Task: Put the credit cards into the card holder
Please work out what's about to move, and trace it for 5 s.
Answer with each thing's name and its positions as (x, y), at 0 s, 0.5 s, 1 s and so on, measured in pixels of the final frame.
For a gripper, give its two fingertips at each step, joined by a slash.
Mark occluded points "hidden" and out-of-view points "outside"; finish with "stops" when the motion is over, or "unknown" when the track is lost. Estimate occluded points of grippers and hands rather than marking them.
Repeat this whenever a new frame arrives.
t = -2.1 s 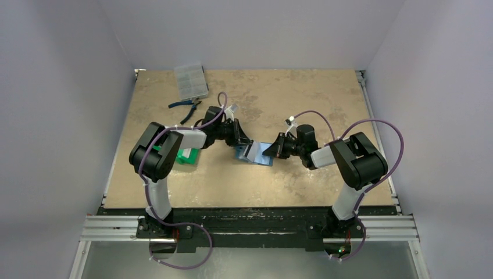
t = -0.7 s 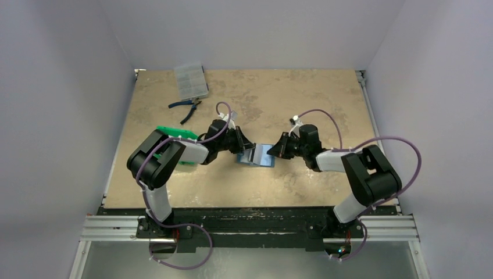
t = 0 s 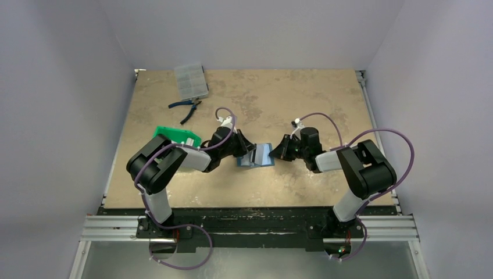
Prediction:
robot's left gripper: (255, 147)/(256, 147) (252, 151)/(258, 149) (250, 155)/(257, 153) (246, 155)/(256, 155) (261, 158)/(264, 159) (245, 162)/(250, 162) (249, 161)/(253, 161) (249, 162)/(251, 162) stops

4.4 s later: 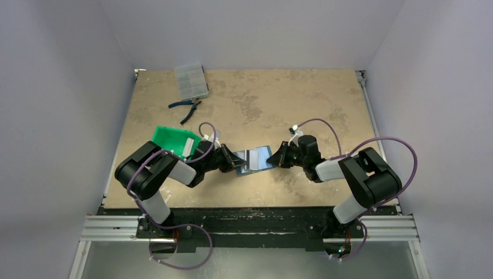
robot's left gripper: (245, 162)/(246, 162) (248, 162)/(248, 162) (250, 161)/(250, 161) (250, 162)/(251, 162) (254, 166)/(255, 165) (250, 164)/(251, 164) (253, 164)/(253, 164) (254, 166)/(254, 166) (253, 167)/(254, 166) (253, 162)/(254, 162) (255, 161)/(255, 161)

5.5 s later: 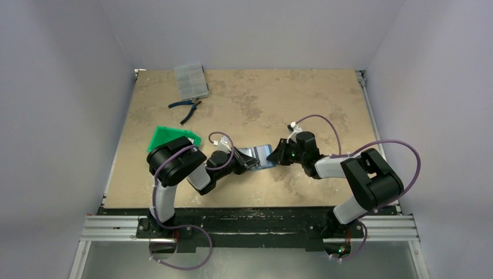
robot's left gripper: (259, 161)/(259, 160) (261, 160)/(263, 158) (251, 158)/(261, 155) (259, 152)/(260, 152) (256, 154)/(256, 154) (252, 157)/(253, 157) (252, 157)/(253, 157) (252, 157)/(253, 157) (247, 155)/(253, 155) (212, 137)/(225, 134) (171, 134)/(190, 128)
robot's right gripper: (267, 158)/(269, 158) (269, 156)/(271, 156) (271, 156)/(273, 157) (267, 157)/(271, 157) (265, 156)/(269, 156) (264, 158)/(268, 158) (263, 157)/(267, 157) (261, 160)/(265, 160) (255, 154)/(259, 154) (238, 156)/(243, 154) (245, 155)/(251, 154)

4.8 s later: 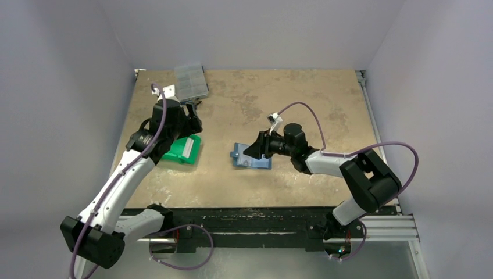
silver printed card: (188, 148) (188, 148) (188, 149) (189, 149) (192, 148) (194, 147) (189, 144) (184, 130) (235, 136) (247, 141) (259, 144)
robot's left gripper: (182, 127)/(200, 122) (174, 144)/(194, 137) (184, 149)/(202, 143) (185, 147)/(200, 141) (188, 145)/(195, 142) (190, 144)/(193, 143) (187, 143)/(188, 143) (179, 130)/(180, 130) (230, 136)/(231, 136) (242, 141)/(242, 141) (243, 146)/(246, 145)
robot's right gripper: (244, 151)/(250, 149) (246, 156)/(251, 154) (245, 156)/(250, 155) (245, 157)/(250, 156) (245, 158)/(250, 157) (245, 159)/(250, 158) (245, 160)/(250, 159) (246, 159)/(252, 159) (244, 151)/(246, 150) (251, 148)/(251, 151) (262, 149)/(262, 149)

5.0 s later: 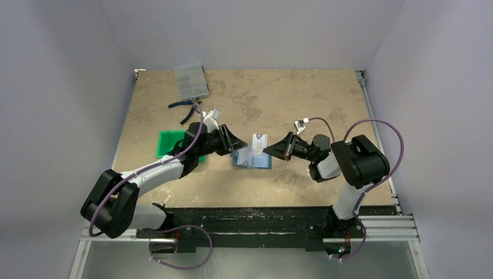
silver printed card: (260, 144) (262, 156) (260, 164) (258, 165) (254, 163) (256, 160) (255, 159) (254, 158) (252, 156) stops
robot's left gripper: (243, 146)/(246, 144) (247, 156)/(248, 155) (240, 158)/(241, 158) (238, 159)/(239, 159) (238, 159)/(239, 159) (238, 159)/(239, 159) (238, 159)/(239, 159) (238, 160)/(239, 159) (239, 160)/(239, 160) (238, 161)/(241, 161) (235, 153)/(239, 152)
robot's right gripper: (264, 149)/(264, 149) (267, 159)/(267, 159) (265, 167)/(265, 167) (263, 168)/(263, 168) (260, 165)/(260, 165) (264, 162)/(264, 162) (259, 161)/(259, 161) (259, 163)/(259, 163) (257, 157)/(257, 157) stops

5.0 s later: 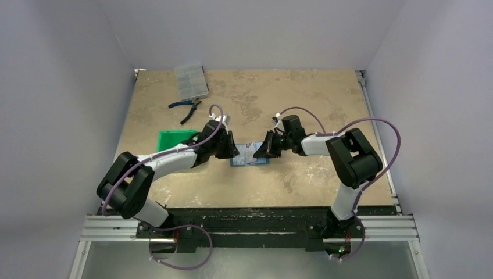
robot's left gripper: (235, 153)/(238, 153) (232, 159)/(233, 159) (234, 158)/(234, 158) (232, 158)/(233, 158) (234, 160)/(235, 160) (232, 162)/(234, 162) (195, 136)/(214, 133) (182, 149)/(200, 142) (191, 150)/(206, 144) (195, 147)/(205, 143) (198, 146)/(201, 145)
robot's right gripper: (255, 156)/(255, 156) (253, 157)/(253, 157) (246, 156)/(246, 156) (248, 159)/(251, 160) (244, 161)/(250, 160) (247, 160)/(259, 157) (250, 157)/(261, 154) stops

